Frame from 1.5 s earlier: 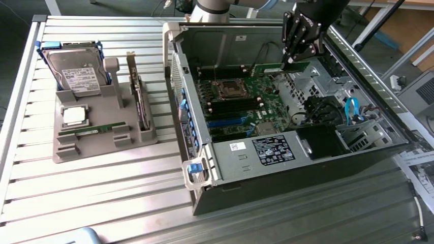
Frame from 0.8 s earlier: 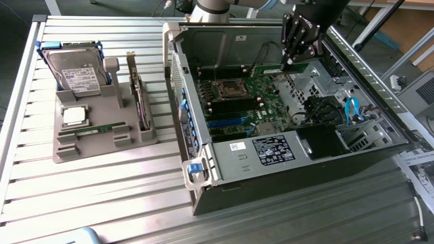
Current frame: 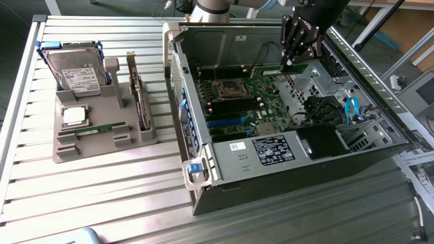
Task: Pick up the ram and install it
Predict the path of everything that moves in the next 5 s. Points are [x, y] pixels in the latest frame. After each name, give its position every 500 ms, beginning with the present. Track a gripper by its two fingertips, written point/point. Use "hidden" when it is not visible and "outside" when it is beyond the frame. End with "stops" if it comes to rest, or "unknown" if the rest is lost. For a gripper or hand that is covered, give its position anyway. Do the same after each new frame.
green RAM stick: [279, 70] [279, 71] [279, 72] [278, 72] [278, 73] [277, 74] [275, 75] [274, 76] [272, 77] [269, 79] [268, 80]
gripper: [272, 112]/[272, 113] [272, 112]/[272, 114] [272, 113]/[272, 114] [271, 114]/[272, 115] [271, 114]/[271, 116] [271, 115]/[271, 117] [270, 116]/[270, 118] [267, 117]/[267, 118] [264, 118]/[264, 119] stops

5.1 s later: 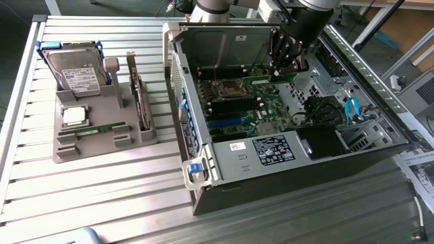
green RAM stick: [268, 80] [267, 81] [266, 82] [265, 83] [264, 84] [262, 85] [261, 86] [260, 87] [260, 88] stops
gripper: [261, 120]/[261, 121] [260, 121]/[260, 122] [258, 122]/[259, 123] [257, 123]/[258, 124] [256, 123]/[257, 125] [255, 124]/[256, 126] [254, 125]/[255, 127] [254, 126]/[254, 128] [253, 127]/[253, 128] stops

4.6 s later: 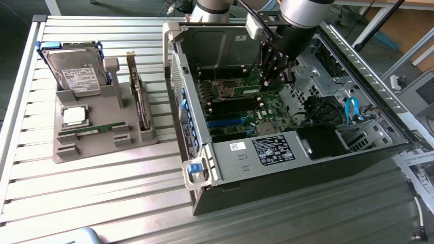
green RAM stick: [258, 89] [257, 90] [257, 91] [256, 92] [255, 93] [255, 95] [254, 96] [254, 96] stops
gripper: [252, 128]/[252, 129] [251, 129]/[251, 130] [250, 130]/[251, 131] [250, 131]/[250, 132] [249, 132]/[249, 133] [249, 132]/[249, 134] [248, 133]/[248, 135] [248, 134]/[248, 136] stops

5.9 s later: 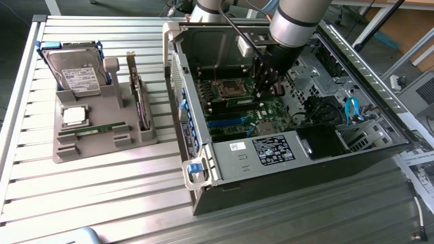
green RAM stick: [252, 100] [251, 101] [251, 102] [250, 103] [250, 103] [250, 104] [249, 105] [249, 106] stops

